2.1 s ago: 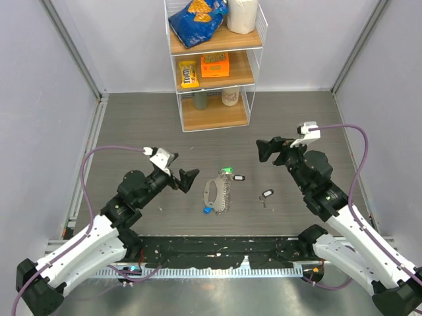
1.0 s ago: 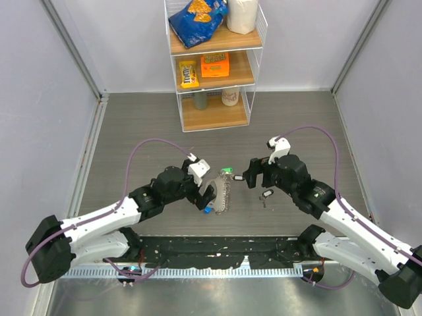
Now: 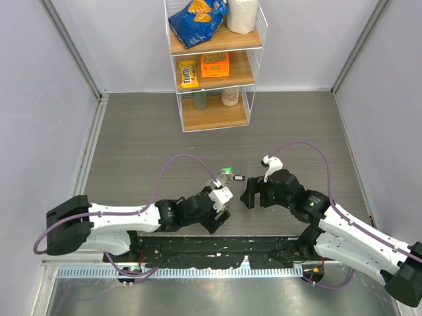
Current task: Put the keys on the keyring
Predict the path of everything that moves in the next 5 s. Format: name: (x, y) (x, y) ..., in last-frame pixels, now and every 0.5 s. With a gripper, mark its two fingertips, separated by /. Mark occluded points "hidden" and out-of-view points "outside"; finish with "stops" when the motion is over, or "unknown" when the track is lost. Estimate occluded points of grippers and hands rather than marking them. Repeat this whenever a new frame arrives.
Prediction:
robot's left gripper: (212, 204)/(223, 220) (212, 205)/(222, 217) (216, 209)/(224, 219) (216, 213)/(222, 219) (219, 210)/(225, 217) (219, 209)/(224, 215) (222, 208)/(227, 213) (220, 208)/(225, 212) (217, 207)/(220, 210) (215, 207)/(215, 207) (215, 207)/(215, 207)
robot's right gripper: (242, 198)/(260, 193) (238, 205)/(256, 199) (235, 205)/(253, 199) (237, 206)/(255, 200) (239, 207)/(257, 201) (240, 206)/(258, 200) (244, 204)/(262, 199) (246, 202)/(265, 196) stops

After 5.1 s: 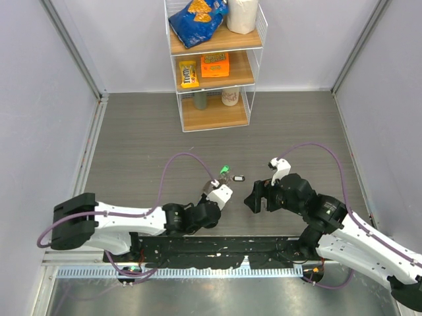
metal key holder with tagged keys: (214, 190) (208, 198) (207, 213) (211, 220) (218, 210) stops
robot's left gripper: (215, 207)/(215, 207) (213, 204)/(213, 204) (212, 203)/(212, 203) (214, 206)/(214, 206) (203, 200)/(203, 200) (203, 200)/(207, 205) (206, 202)/(212, 207) stops
robot's right gripper: (246, 201)/(263, 195) (245, 201)/(261, 193) (239, 199)/(252, 187) (236, 204)/(245, 187) (232, 196)/(245, 184) (229, 188)/(246, 182) (225, 188)/(236, 186) (224, 192)/(233, 192) (220, 188)/(228, 189) stops

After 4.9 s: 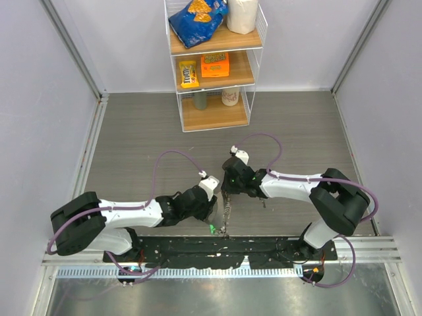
robot's left gripper: (205, 204)/(211, 209) (205, 204)/(211, 209) (205, 204)/(211, 208) (205, 204)/(211, 208) (205, 204)/(211, 208) (205, 204)/(211, 208) (205, 204)/(211, 209) (205, 204)/(211, 209) (205, 203)/(212, 207) (201, 189)/(209, 197) (202, 190)/(208, 200)
robot's right gripper: (223, 188)/(225, 188) (225, 189)/(227, 189) (228, 188)/(237, 188) (226, 188)/(234, 189) (226, 189)/(230, 189) (226, 189)/(229, 189) (227, 190)/(229, 190) (230, 191)/(232, 192) (233, 187)/(233, 187) (232, 187)/(232, 187) (224, 205)/(224, 204)

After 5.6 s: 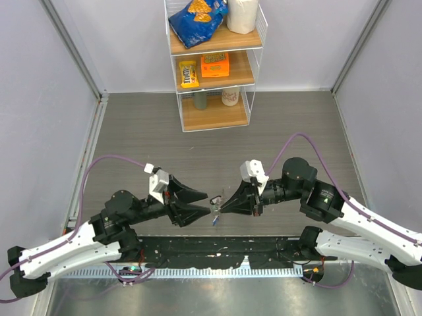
metal key holder with tagged keys: (217, 205) (215, 209) (215, 213) (216, 216) (218, 227) (218, 225) (223, 231) (222, 228) (221, 221) (207, 210) (189, 197)
robot's left gripper: (207, 196)/(210, 208) (209, 197)/(211, 210) (213, 200)/(214, 213) (214, 199)/(215, 213) (215, 199)/(216, 213) (215, 200)/(215, 213) (216, 210)/(216, 210) (217, 208)/(217, 208) (217, 202)/(217, 202) (207, 181)/(207, 181) (189, 174)/(189, 174)
robot's right gripper: (221, 210)/(220, 209) (220, 213)/(220, 212) (218, 210)/(218, 210) (217, 209)/(217, 209) (215, 209)/(215, 209) (214, 210)/(214, 209) (214, 210)/(213, 209) (221, 221)/(217, 204) (221, 201)/(224, 184) (221, 189)/(228, 174) (221, 185)/(229, 173)

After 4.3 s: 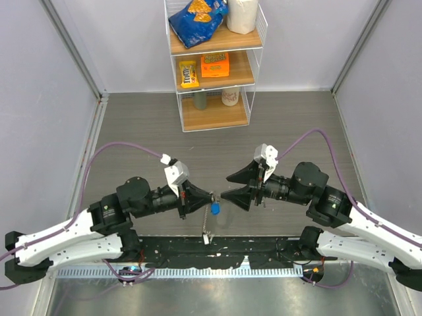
metal key holder with tagged keys: (216, 217) (188, 196) (192, 198) (203, 216) (212, 231) (212, 231) (212, 232) (210, 229) (215, 228) (215, 243) (217, 257)
robot's left gripper: (213, 196)/(213, 196) (190, 175)/(190, 175) (191, 180)/(191, 180) (207, 206)/(207, 206) (211, 215)/(211, 215) (211, 215)/(211, 215) (211, 216)/(211, 216) (210, 218)/(210, 218) (204, 210)/(204, 221) (199, 208)/(199, 220) (202, 225)/(198, 239)
robot's right gripper: (221, 194)/(227, 178) (220, 186)/(229, 173) (220, 189)/(227, 176) (220, 200)/(222, 184) (218, 216)/(216, 202) (215, 221)/(213, 211) (214, 220)/(212, 213) (212, 217)/(212, 216) (217, 219)/(217, 218) (220, 228)/(220, 228) (220, 242)/(219, 242)

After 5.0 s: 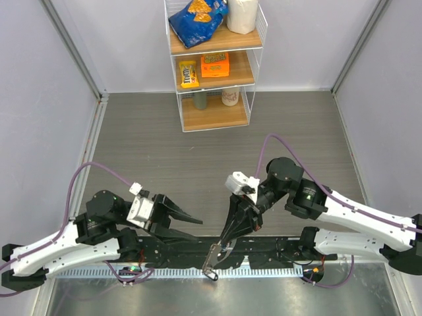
metal key holder with tagged keys: (217, 256) (215, 270) (219, 276) (218, 279) (214, 275) (211, 275) (211, 278) (213, 280) (213, 282) (214, 285) (215, 288)
robot's left gripper: (202, 224)/(198, 237) (202, 234)/(196, 248) (198, 237)/(191, 252) (200, 246)/(190, 261) (200, 226)/(195, 241) (204, 230)/(200, 244) (204, 231)/(200, 244) (206, 234)/(202, 248) (206, 241)/(202, 252) (207, 245)/(203, 255) (207, 250)/(205, 257)
robot's right gripper: (221, 242)/(220, 241) (216, 247)/(215, 247) (220, 252)/(219, 252) (220, 258)/(219, 257) (210, 250)/(210, 250) (207, 247)/(207, 246) (208, 246)/(208, 246) (209, 248)/(208, 248) (209, 249)/(209, 249) (208, 252)/(207, 252) (207, 255)/(207, 255)

